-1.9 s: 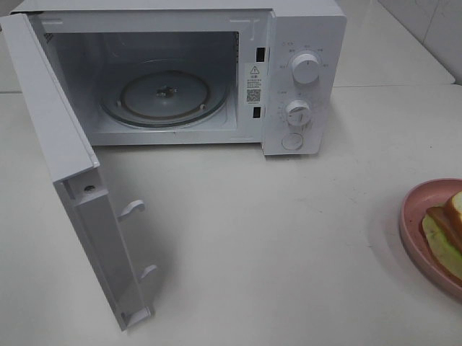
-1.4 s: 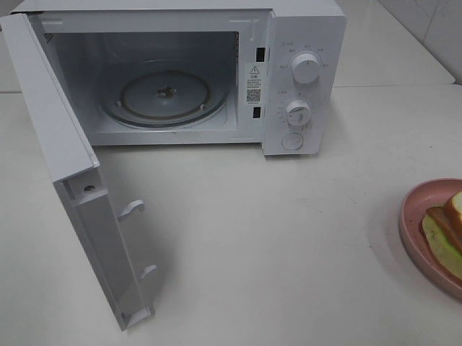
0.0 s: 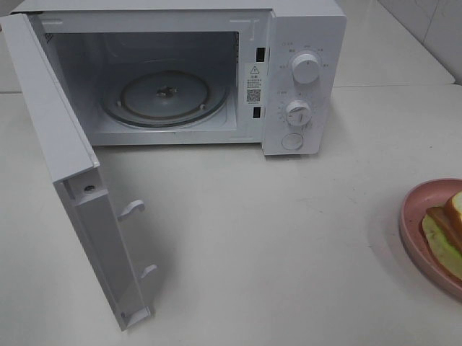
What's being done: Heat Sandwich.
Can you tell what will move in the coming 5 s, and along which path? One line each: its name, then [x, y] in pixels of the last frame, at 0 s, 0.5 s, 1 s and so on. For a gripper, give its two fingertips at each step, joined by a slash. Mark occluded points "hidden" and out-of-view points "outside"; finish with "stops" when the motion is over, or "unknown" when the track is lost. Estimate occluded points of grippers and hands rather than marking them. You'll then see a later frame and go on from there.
white microwave door: [70, 166] [70, 166] [70, 166] [70, 166] [70, 166] [70, 166] [70, 166] [70, 166] [70, 166] [88, 156] [119, 135]
left gripper: outside outside outside outside outside outside outside outside outside [61, 123]/[63, 172] [89, 114]/[100, 158]

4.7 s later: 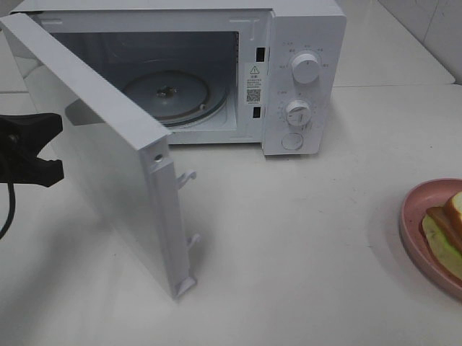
white microwave door: [100, 149] [132, 125] [145, 108] [149, 94] [149, 89] stops
left gripper: [61, 123]/[63, 172] [107, 108]/[126, 149] [148, 91]/[180, 123] [175, 66]/[214, 92] [199, 68]/[239, 91] [215, 72]/[254, 96] [205, 82]/[246, 110] [237, 133]/[245, 151] [165, 125]/[171, 141] [94, 116]/[96, 131] outside

